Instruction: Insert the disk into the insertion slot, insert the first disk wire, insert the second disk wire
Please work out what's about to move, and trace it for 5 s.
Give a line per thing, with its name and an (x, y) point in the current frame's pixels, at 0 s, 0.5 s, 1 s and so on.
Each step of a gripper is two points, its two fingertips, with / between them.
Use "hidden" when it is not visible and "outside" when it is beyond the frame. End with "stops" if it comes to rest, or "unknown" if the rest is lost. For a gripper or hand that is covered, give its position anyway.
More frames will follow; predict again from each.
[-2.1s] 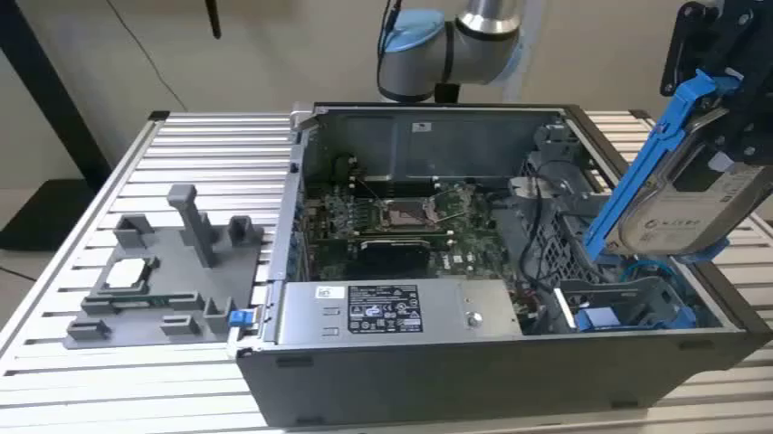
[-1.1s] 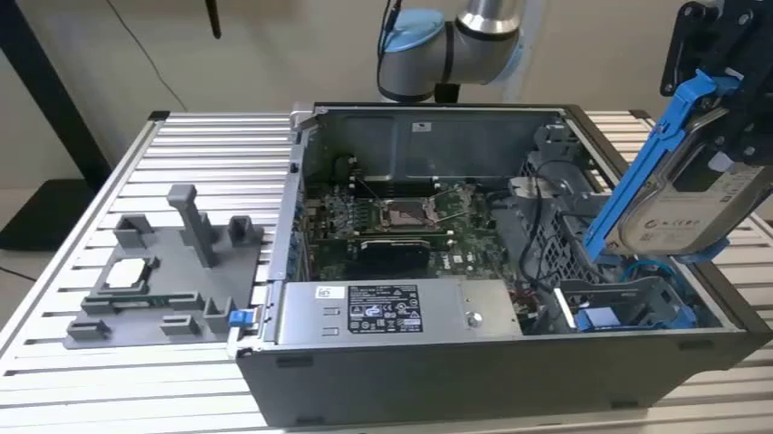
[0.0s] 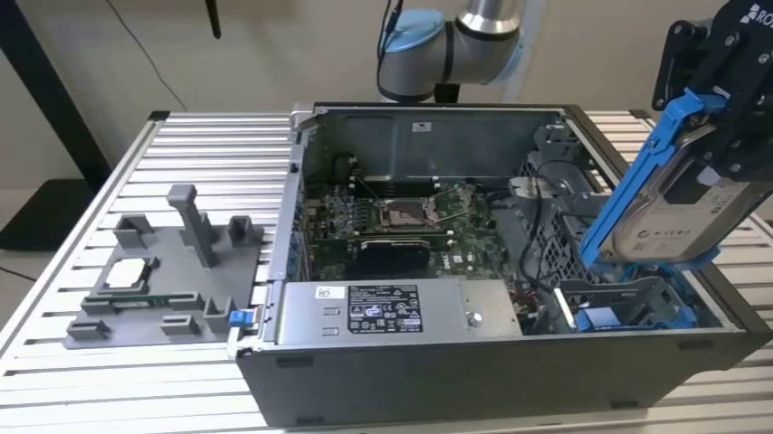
hard disk in blue caddy: (690, 192) (688, 194) (686, 197) (684, 200) (681, 203) (679, 206) (676, 209) (673, 213) (668, 220) (665, 227) (659, 236)
gripper: (668, 190)/(668, 190) (667, 192)/(667, 192) (665, 193)/(665, 193) (663, 197)/(663, 197) (661, 200)/(661, 200) (659, 203)/(659, 203) (656, 207)/(656, 207) (652, 213)/(652, 213) (647, 219)/(647, 219) (646, 226)/(646, 226) (642, 233)/(642, 233)

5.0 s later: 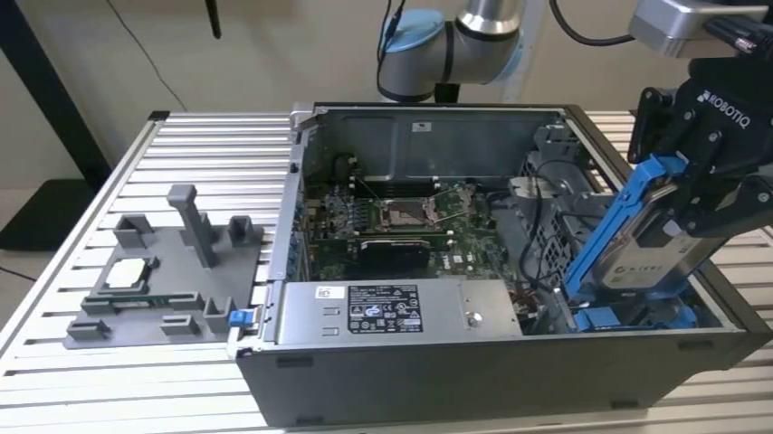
hard disk in blue caddy: (659, 236) (655, 242) (652, 247) (649, 251) (646, 255) (645, 257) (643, 260) (641, 262) (633, 276) (614, 306) (614, 306)
gripper: (642, 233)/(642, 233) (638, 239)/(638, 239) (636, 243)/(636, 243) (632, 249)/(632, 249) (627, 256)/(627, 256) (623, 262)/(623, 262) (622, 263)/(622, 263) (621, 264)/(621, 264) (616, 247)/(634, 276) (606, 219)/(656, 295) (610, 213)/(661, 290)

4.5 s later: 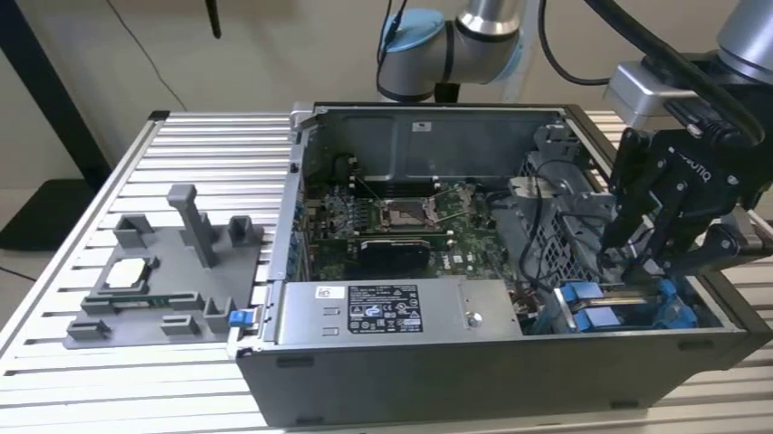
gripper: (606, 219)/(656, 295) (610, 213)/(661, 290) (615, 205)/(668, 282) (613, 199)/(665, 275) (610, 189)/(658, 265) (612, 185)/(660, 260) (608, 182)/(655, 254) (606, 181)/(652, 251) stops

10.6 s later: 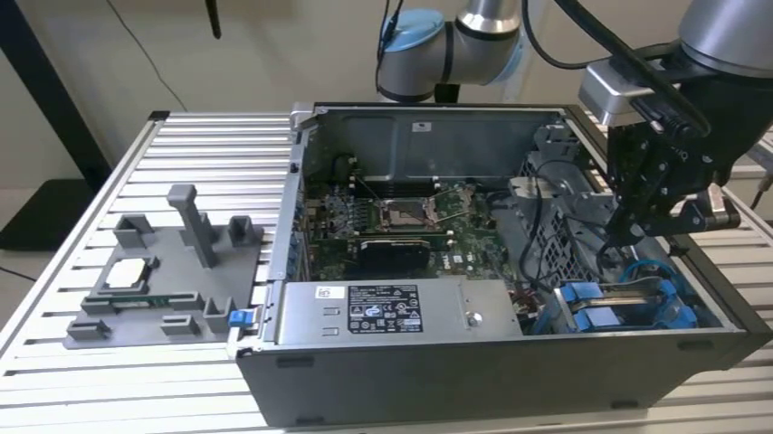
gripper: (620, 238)/(620, 238) (622, 241)/(622, 241) (624, 244)/(624, 244) (630, 247)/(630, 247) (637, 253)/(637, 253) (639, 259)/(639, 259) (643, 265)/(643, 265) (642, 269)/(642, 269) (640, 274)/(640, 274) stops

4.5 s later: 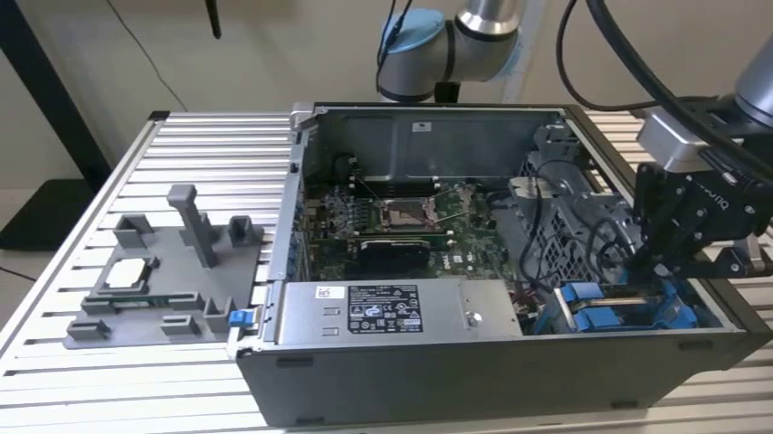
gripper: (641, 276)/(641, 276) (643, 277)/(643, 277) (643, 278)/(643, 278) (643, 278)/(643, 278) (643, 278)/(643, 278) (643, 278)/(643, 278) (644, 279)/(644, 279) (643, 279)/(643, 279) (642, 280)/(642, 280) (641, 281)/(641, 281) (633, 269)/(651, 296)

